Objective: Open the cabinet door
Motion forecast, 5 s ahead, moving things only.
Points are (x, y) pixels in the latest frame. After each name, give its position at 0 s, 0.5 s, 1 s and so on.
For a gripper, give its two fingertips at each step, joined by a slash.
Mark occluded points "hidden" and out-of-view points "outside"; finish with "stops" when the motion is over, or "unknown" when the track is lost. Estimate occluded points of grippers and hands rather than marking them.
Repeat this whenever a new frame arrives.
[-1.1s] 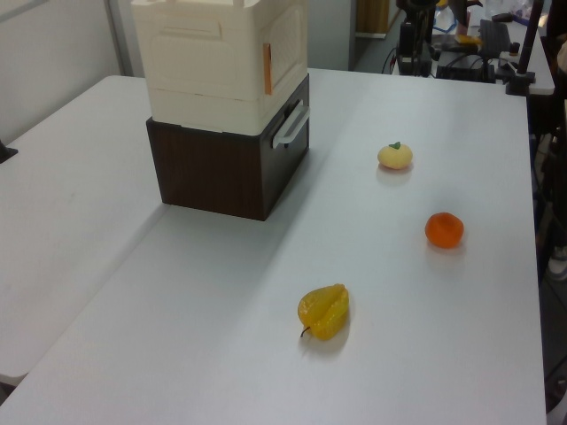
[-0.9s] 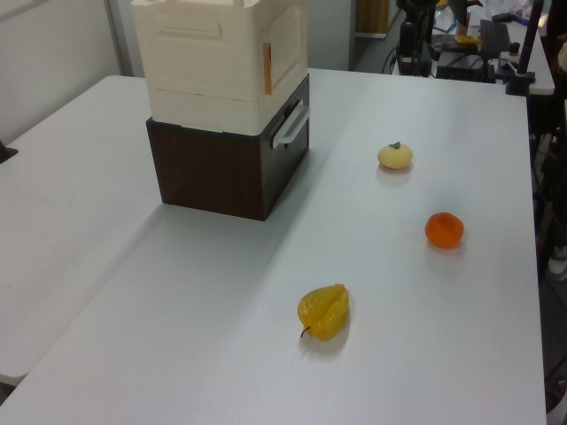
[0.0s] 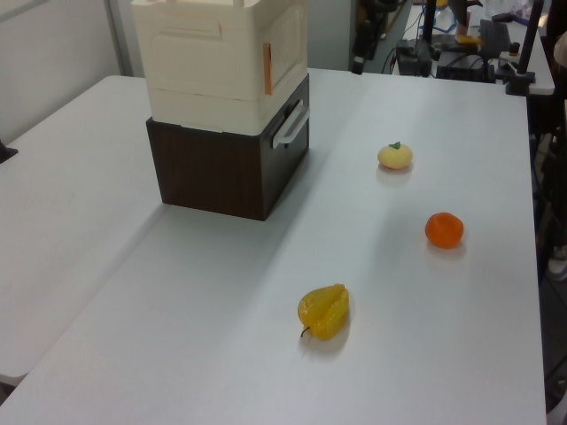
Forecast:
cream cabinet door with copper handle: (283, 49) (283, 49) (283, 49) (283, 49) (283, 49) (283, 49) (283, 49) (284, 49) (287, 49) (294, 49) (299, 50)
gripper: (370, 59)/(359, 73) (321, 66)/(307, 80) (287, 56)/(274, 72) (279, 62)/(271, 75) (275, 70)/(272, 75) (275, 72)/(271, 78) (272, 70)/(268, 76) (271, 71)/(269, 74) (278, 72)/(275, 74) (295, 73)/(289, 80) (328, 29)/(314, 45)

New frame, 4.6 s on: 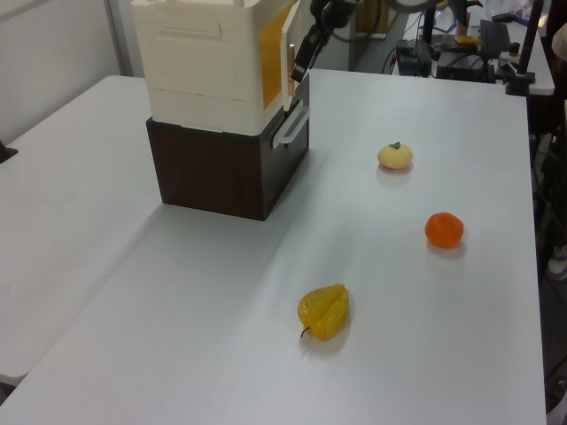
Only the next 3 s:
cream cabinet door with copper handle: (296, 50) (300, 50) (302, 50) (307, 49) (324, 47) (351, 41) (361, 33)
gripper: (306, 67)/(296, 79) (330, 11)/(315, 26) outside/(291, 9) (282, 30)/(267, 46) (316, 31)/(301, 48) (368, 23)/(356, 41) (381, 44)/(372, 63)

